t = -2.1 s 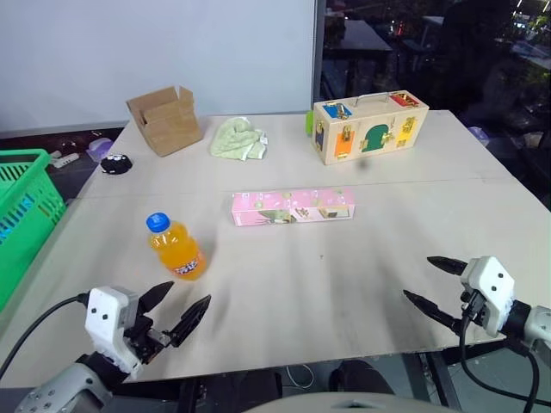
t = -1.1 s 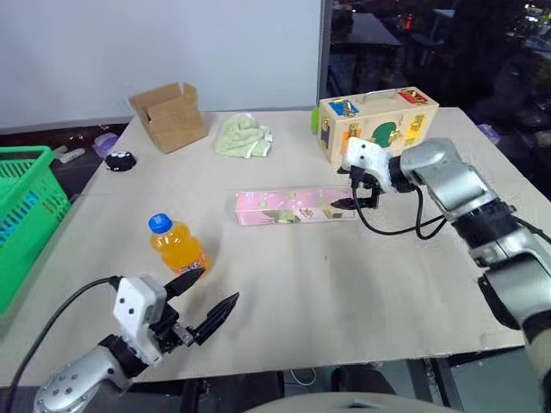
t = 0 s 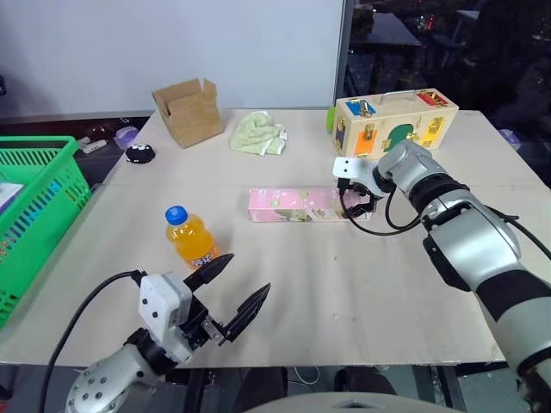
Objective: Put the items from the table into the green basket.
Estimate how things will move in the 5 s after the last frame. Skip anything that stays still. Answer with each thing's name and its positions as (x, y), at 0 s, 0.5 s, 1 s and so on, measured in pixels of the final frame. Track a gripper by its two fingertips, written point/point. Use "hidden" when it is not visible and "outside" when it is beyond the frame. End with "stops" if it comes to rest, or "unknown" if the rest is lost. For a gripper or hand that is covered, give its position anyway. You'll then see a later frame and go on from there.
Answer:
long pink box: (310, 205) (298, 192) (284, 176) (278, 169) (256, 173) (157, 144) (59, 114) (10, 215) (3, 254) hidden hidden
orange soda bottle: (193, 241) (191, 240) (190, 240) (186, 241) (182, 245) (190, 240) (198, 235) (227, 222) (230, 220) (226, 220) (220, 222)
left gripper: (234, 254)/(270, 283) (245, 225)/(276, 245) (260, 193)/(284, 204) (269, 176)/(289, 180) (241, 173)/(259, 173) (131, 135)/(149, 134) (22, 96)/(39, 95) outside outside outside outside
right gripper: (346, 193)/(343, 215) (344, 194)/(338, 217) (342, 195)/(331, 219) (342, 201)/(329, 227) (335, 205)/(321, 236) (295, 186)/(282, 225) (256, 166)/(243, 213) (208, 167)/(198, 221) (198, 155)/(182, 205) (213, 155)/(195, 203) (218, 154)/(200, 203)

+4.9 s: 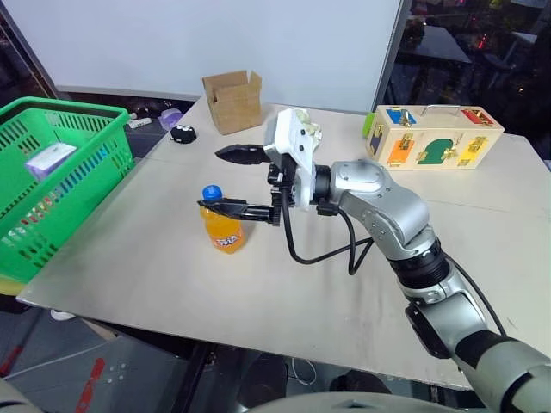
long pink box: hidden (30, 182) (5, 187) hidden hidden hidden hidden (55, 182) (71, 170) (23, 188) (8, 184)
orange soda bottle: (222, 221) (210, 225) (201, 230) (190, 237) (182, 242) (177, 244) (43, 191) hidden hidden hidden hidden
left gripper: outside outside (176, 206)/(206, 227) (179, 217)/(210, 234) (179, 225)/(211, 241) (179, 229)/(203, 240) (50, 170)/(76, 179) outside outside outside outside
right gripper: (214, 153)/(196, 202) (231, 158)/(213, 204) (256, 163)/(239, 206) (279, 174)/(265, 218) (296, 191)/(287, 235) (291, 194)/(283, 238) (236, 175)/(221, 219) (196, 171)/(186, 225) (204, 151)/(182, 195) (211, 139)/(186, 184) (211, 145)/(188, 191)

